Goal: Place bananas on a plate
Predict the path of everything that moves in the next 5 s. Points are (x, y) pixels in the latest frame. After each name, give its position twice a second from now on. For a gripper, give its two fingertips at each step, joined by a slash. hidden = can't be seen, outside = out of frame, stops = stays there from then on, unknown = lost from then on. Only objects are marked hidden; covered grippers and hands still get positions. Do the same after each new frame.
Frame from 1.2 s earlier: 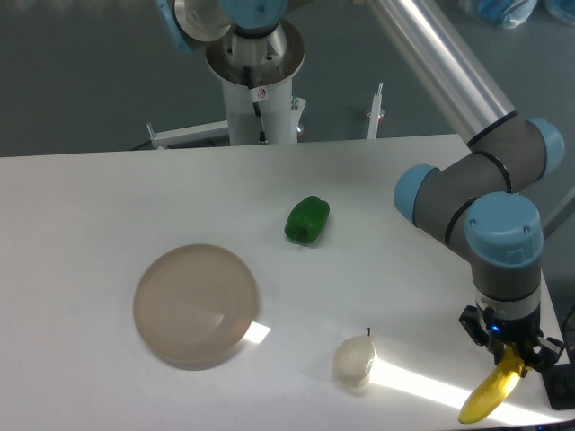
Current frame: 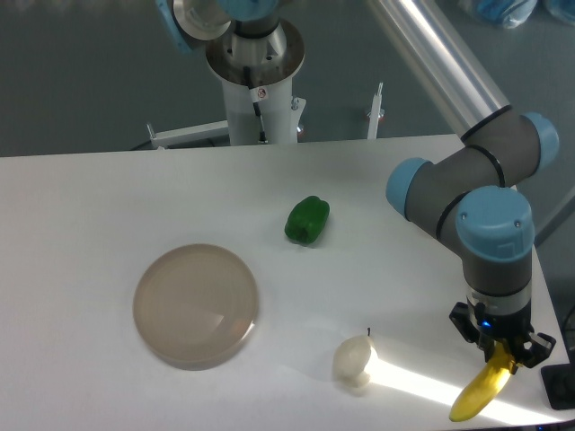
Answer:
yellow banana: (488, 370) (427, 349) (337, 325) (276, 319) (248, 307) (221, 297) (208, 296) (201, 297) (199, 300) stops
gripper: (514, 371)/(495, 362) (458, 349)/(438, 342) (355, 321)/(337, 316) (291, 316)/(273, 311) (267, 302)/(250, 297) (240, 293)/(225, 289) (222, 293)/(208, 288) (221, 296)/(207, 291) (219, 297)/(205, 292) (219, 300)/(205, 294) (219, 302)/(205, 297)

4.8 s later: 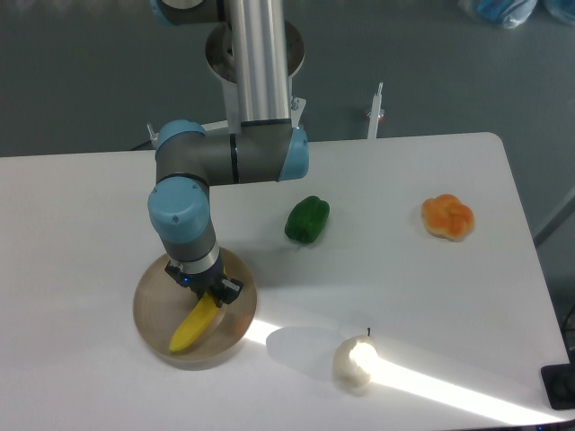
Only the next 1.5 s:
gripper: (219, 302)/(205, 297) (220, 302)/(204, 296) (226, 303)/(199, 292) (239, 306)/(194, 290)

